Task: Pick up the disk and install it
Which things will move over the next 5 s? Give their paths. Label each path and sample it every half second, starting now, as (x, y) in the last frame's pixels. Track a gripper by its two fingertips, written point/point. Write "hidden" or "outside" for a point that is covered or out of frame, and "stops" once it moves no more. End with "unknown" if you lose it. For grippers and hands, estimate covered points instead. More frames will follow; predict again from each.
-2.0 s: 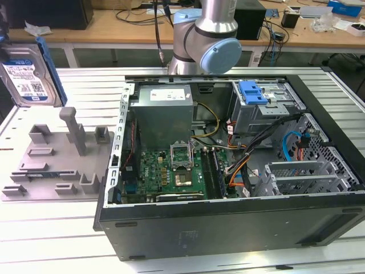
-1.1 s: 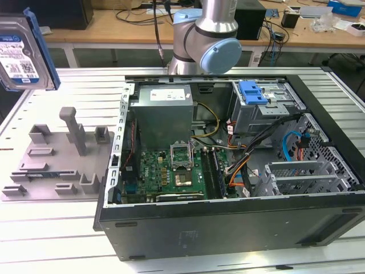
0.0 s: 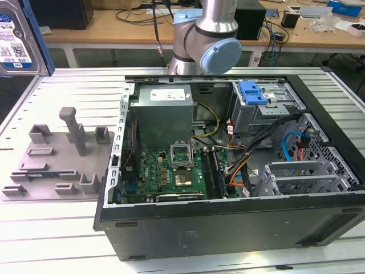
hard disk in blue caddy: (11, 34) (11, 34) (11, 35) (11, 38) (17, 43) (22, 45) (32, 49) (39, 51) (50, 55) (60, 59) (70, 63)
gripper: outside outside outside outside outside (2, 27)/outside (13, 30)/(4, 37) (22, 33)/(14, 41) (32, 36)/(24, 44) (43, 39)/(35, 48) (56, 43)/(49, 52)

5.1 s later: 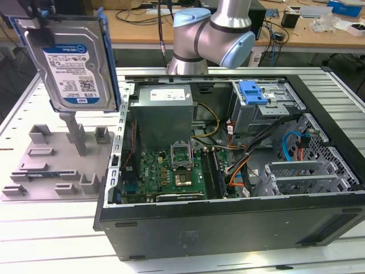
hard disk in blue caddy: (72, 63) (82, 66) (92, 69) (103, 72) (117, 74) (131, 77) (146, 79) (162, 82) (180, 86) (198, 88) (205, 90)
gripper: (57, 44)/(51, 53) (69, 47)/(63, 56) (80, 50)/(74, 59) (90, 52)/(85, 62) (103, 54)/(99, 65) (117, 57)/(113, 67) (134, 60)/(131, 70) (150, 62)/(148, 73) (168, 65)/(168, 76) (184, 68)/(185, 79) (189, 68)/(191, 80)

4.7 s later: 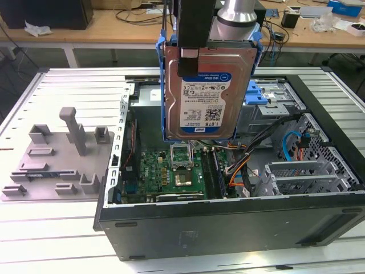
hard disk in blue caddy: (205, 90) (205, 90) (205, 90) (207, 90) (214, 91) (226, 92) (234, 92) (241, 93) (248, 93) (255, 94) (263, 95)
gripper: (188, 68)/(190, 80) (189, 68)/(191, 80) (189, 68)/(191, 80) (190, 68)/(192, 80) (198, 69)/(201, 81) (209, 71)/(212, 83) (218, 71)/(222, 83) (223, 70)/(227, 82) (228, 70)/(233, 82) (235, 70)/(240, 83) (245, 73)/(251, 86)

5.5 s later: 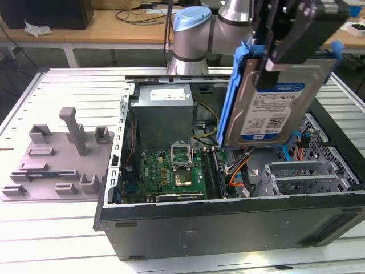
hard disk in blue caddy: (275, 99) (288, 102) (309, 107) (327, 111) (339, 112) (350, 112) (349, 111) (349, 111) (349, 110) (347, 111) (346, 113)
gripper: (258, 76)/(265, 90) (271, 80)/(279, 94) (286, 83)/(295, 97) (308, 87)/(319, 102) (322, 87)/(334, 102) (331, 87)/(343, 102) (328, 83)/(340, 97) (329, 84)/(341, 98) (329, 86)/(340, 99) (327, 87)/(338, 100) (326, 89)/(336, 102)

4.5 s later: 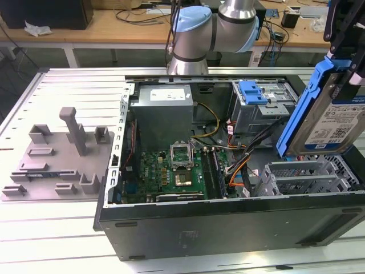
hard disk in blue caddy: (347, 111) (346, 113) (346, 113) (346, 113) (345, 113) (345, 113) (345, 114) (344, 114) (343, 116) (343, 118) (342, 119)
gripper: (327, 87)/(338, 100) (326, 89)/(336, 102) (326, 89)/(336, 102) (325, 89)/(336, 102) (325, 89)/(336, 102) (325, 89)/(336, 102) (325, 89)/(336, 103) (324, 91)/(335, 104) (323, 92)/(334, 106) (323, 94)/(333, 107) (322, 95)/(333, 109)

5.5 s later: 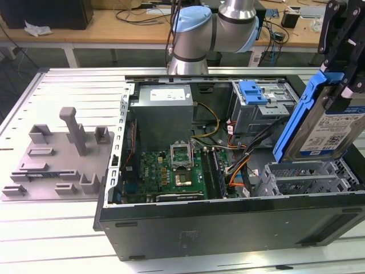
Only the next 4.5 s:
hard disk in blue caddy: (341, 120) (340, 122) (339, 123) (338, 126) (337, 130) (335, 133) (335, 134) (334, 135) stops
gripper: (322, 97)/(332, 110) (321, 99)/(331, 112) (320, 100)/(331, 114) (319, 103)/(329, 117) (318, 108)/(327, 121) (317, 110)/(327, 124) (317, 111)/(327, 125) (317, 112)/(326, 126) stops

